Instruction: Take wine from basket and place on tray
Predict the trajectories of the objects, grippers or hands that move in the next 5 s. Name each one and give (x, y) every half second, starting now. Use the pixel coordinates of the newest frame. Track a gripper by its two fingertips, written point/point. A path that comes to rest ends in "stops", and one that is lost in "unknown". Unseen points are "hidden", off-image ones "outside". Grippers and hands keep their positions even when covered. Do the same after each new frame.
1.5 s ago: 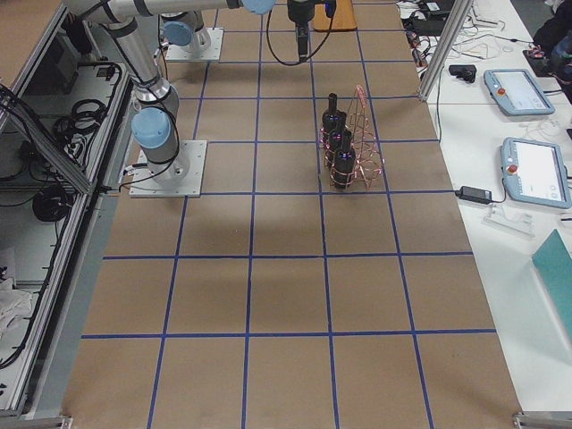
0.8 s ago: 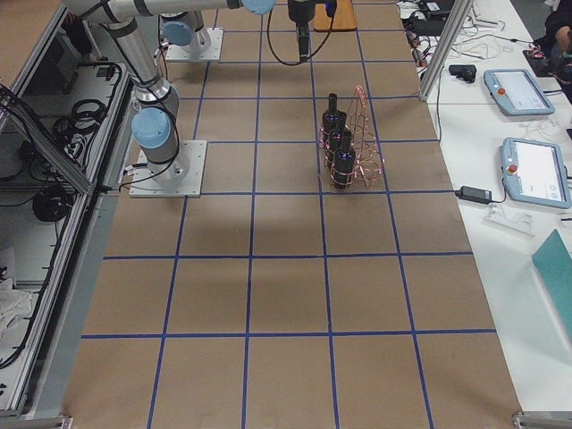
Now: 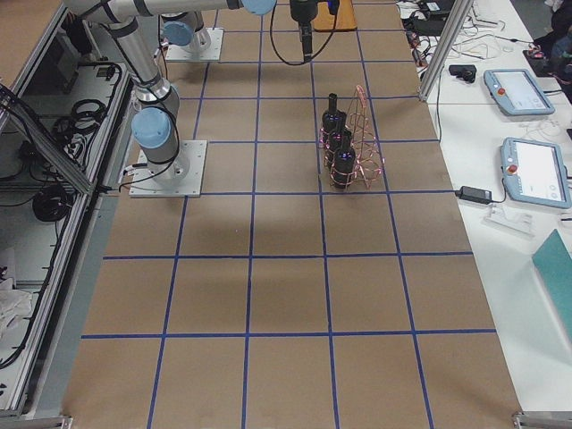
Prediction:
dark wine bottle: (337, 143) (337, 143) (337, 143) (337, 143) (337, 143) (337, 143) (337, 143) (337, 143) (337, 138) (336, 130) (336, 123)
robot's right gripper: (305, 42)/(307, 61) (310, 50)/(316, 69) (315, 71)/(326, 89) (325, 94)/(337, 112) (331, 107)/(342, 124) (333, 114)/(341, 130) (333, 118)/(341, 132) (335, 123)/(339, 130) (336, 123)/(340, 129) (338, 113)/(342, 120) (325, 94)/(329, 100)

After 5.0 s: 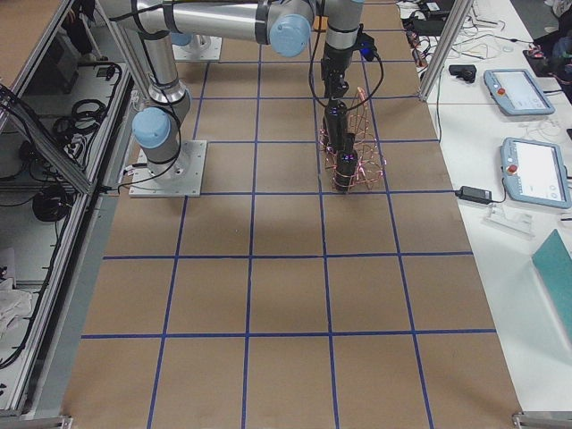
dark wine bottle: (336, 122) (322, 110) (313, 97) (313, 84) (313, 71) (304, 65) (295, 60) stops
robot's left gripper: outside outside outside outside outside outside outside outside outside outside outside/(293, 2)
robot's right gripper: (323, 92)/(327, 99) (315, 83)/(318, 90) (308, 69)/(312, 75) (309, 56)/(311, 62) (307, 41)/(309, 47) (295, 36)/(297, 41) (289, 39)/(290, 44) (288, 39)/(289, 44) (292, 29)/(293, 40) (310, 23)/(312, 39) (328, 46)/(331, 63)

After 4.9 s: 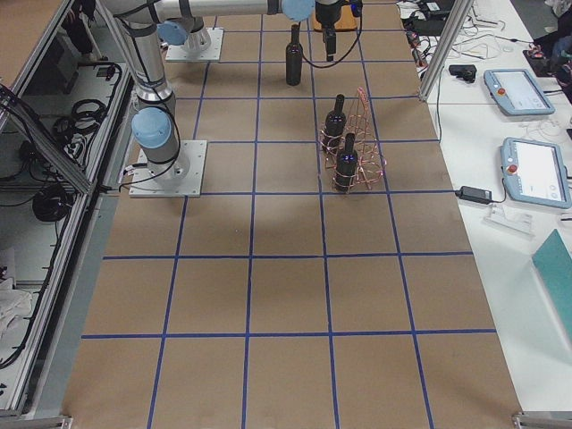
dark wine bottle: (294, 60) (294, 60) (294, 60) (294, 60) (294, 60) (294, 60) (297, 55) (301, 51) (304, 46) hidden hidden
robot's left gripper: outside (292, 7)/(294, 20) (298, 18)/(300, 31) (295, 27)/(297, 40) (294, 26)/(297, 39) (294, 28)/(297, 38) (294, 30)/(296, 37) (294, 31)/(296, 36) (304, 15)/(305, 19) outside outside
robot's right gripper: (326, 40)/(329, 58) (332, 66)/(334, 78) (319, 58)/(323, 74) (311, 58)/(316, 74) stops

